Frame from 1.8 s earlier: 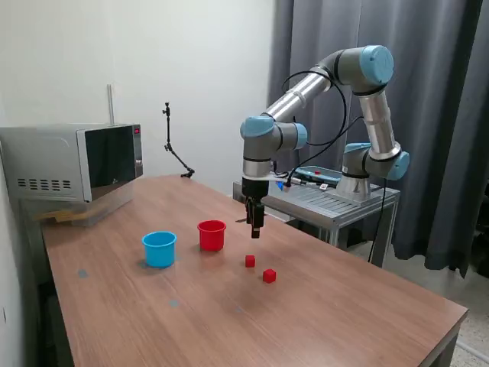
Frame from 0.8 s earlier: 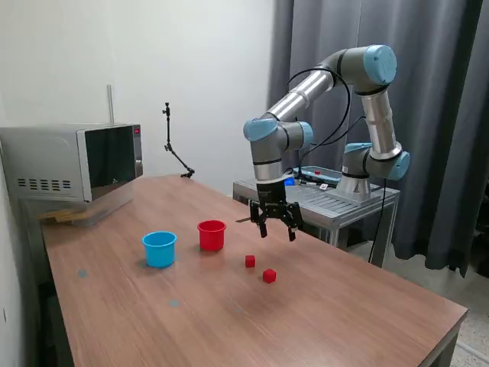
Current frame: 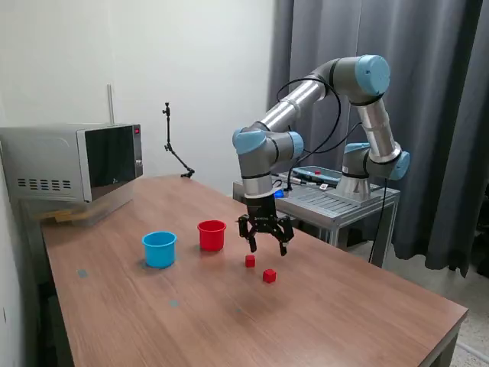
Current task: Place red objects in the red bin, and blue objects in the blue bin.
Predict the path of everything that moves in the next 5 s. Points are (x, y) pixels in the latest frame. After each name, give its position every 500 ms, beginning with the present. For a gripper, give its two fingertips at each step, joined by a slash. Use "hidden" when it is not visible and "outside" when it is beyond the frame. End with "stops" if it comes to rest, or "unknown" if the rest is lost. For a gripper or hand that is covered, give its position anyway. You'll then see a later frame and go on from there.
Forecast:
gripper: (255, 252)/(283, 255) (269, 260)/(298, 262) (272, 262)/(301, 264) (267, 263)/(295, 266) (263, 264)/(291, 268) (261, 265)/(288, 270) (262, 268)/(289, 273) (262, 272)/(288, 277) (259, 273)/(286, 278) (259, 272)/(285, 278) (273, 279)/(273, 279)

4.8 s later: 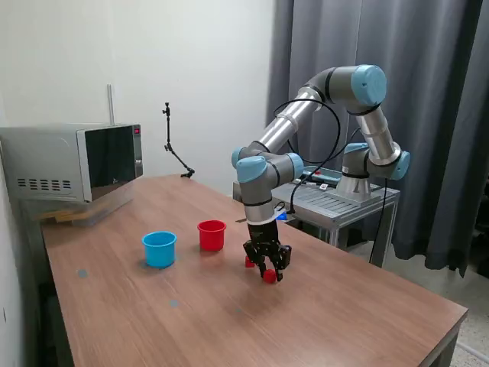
red cube: (270, 276) (267, 273) (254, 258) (226, 226) (219, 214) (220, 213) (218, 212) (216, 210) hidden hidden hidden
gripper: (273, 279)/(273, 279) (273, 279)/(273, 279) (254, 264)/(254, 264) (226, 229)/(226, 229) (220, 217)/(220, 217) (221, 217)/(221, 217) (218, 215)/(218, 215) (217, 215)/(217, 215) (212, 207)/(225, 217) (216, 198)/(224, 208) (249, 212)/(253, 222)

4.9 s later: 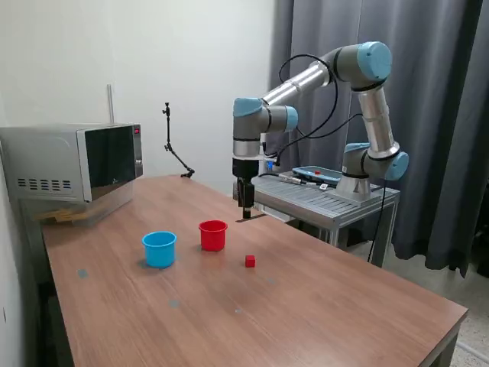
gripper: (242, 208)/(247, 218) (264, 222)/(269, 232) (265, 227)/(271, 237) (253, 233)/(261, 243) (251, 242)/(259, 253) (254, 246)/(262, 258) (252, 250)/(260, 262) (248, 251)/(258, 264) stops

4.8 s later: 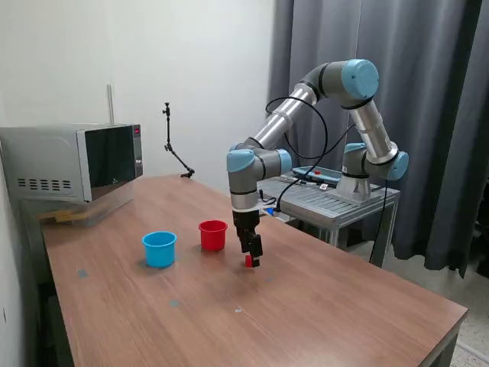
gripper: (246, 253)/(256, 266) (247, 254)/(257, 267) (250, 255)/(260, 268) (250, 255)/(260, 268) (251, 255)/(262, 269) (254, 257)/(265, 270) (253, 256)/(263, 270) stops

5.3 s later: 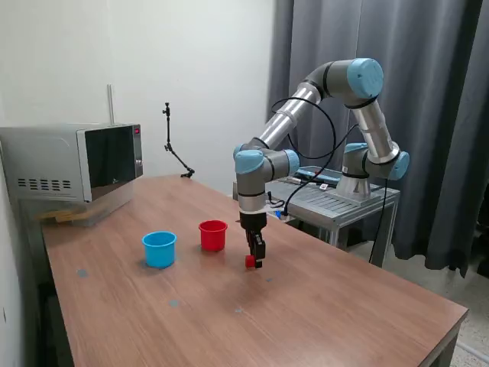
red cube: (250, 261) (250, 262) (248, 261) (240, 242) (232, 225) (224, 213) (220, 213) (216, 213) (213, 213) hidden hidden
gripper: (255, 260)/(258, 265) (256, 264)/(256, 264) (254, 262)/(254, 262) (245, 245)/(245, 245) (238, 227)/(238, 227) (228, 215)/(228, 215) (222, 211)/(222, 211) (222, 214)/(222, 214) (219, 217)/(219, 217) (220, 208)/(218, 220) (224, 194)/(224, 205)

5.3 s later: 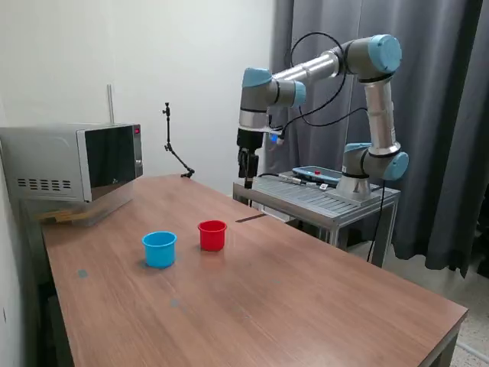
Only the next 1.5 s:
gripper: (241, 179)/(247, 189) (271, 154)/(286, 161) (301, 146)/(321, 153) (304, 145)/(325, 152)

